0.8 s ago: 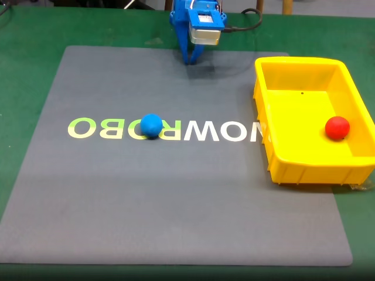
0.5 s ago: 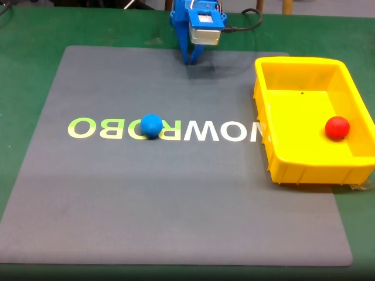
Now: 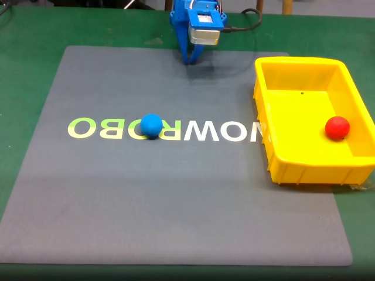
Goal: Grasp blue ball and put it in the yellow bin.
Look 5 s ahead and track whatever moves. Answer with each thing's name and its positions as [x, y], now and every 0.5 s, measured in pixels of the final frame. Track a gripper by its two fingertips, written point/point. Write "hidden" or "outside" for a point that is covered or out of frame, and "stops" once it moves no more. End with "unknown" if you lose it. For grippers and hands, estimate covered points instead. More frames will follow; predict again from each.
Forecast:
blue ball: [151, 125] [151, 125] [151, 125] [151, 125] [151, 125] [151, 125] [148, 121] [165, 108] [251, 70] [302, 79] [313, 108]
blue robot gripper: [186, 64]/[192, 64] [170, 58]/[205, 64] [153, 48]/[200, 59] [137, 80]/[185, 87] [129, 108]/[176, 114] [127, 125]/[169, 133] [131, 124]/[162, 130] [154, 114]/[176, 117] [239, 79]/[265, 75] [291, 90]/[314, 84] [301, 87]/[335, 74]

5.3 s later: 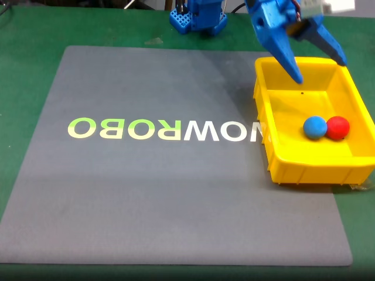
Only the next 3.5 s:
blue robot gripper: [301, 83]/[345, 65] [223, 66]/[229, 65] [209, 70]/[215, 68] [204, 65]/[209, 64] [200, 65]/[205, 64] stops

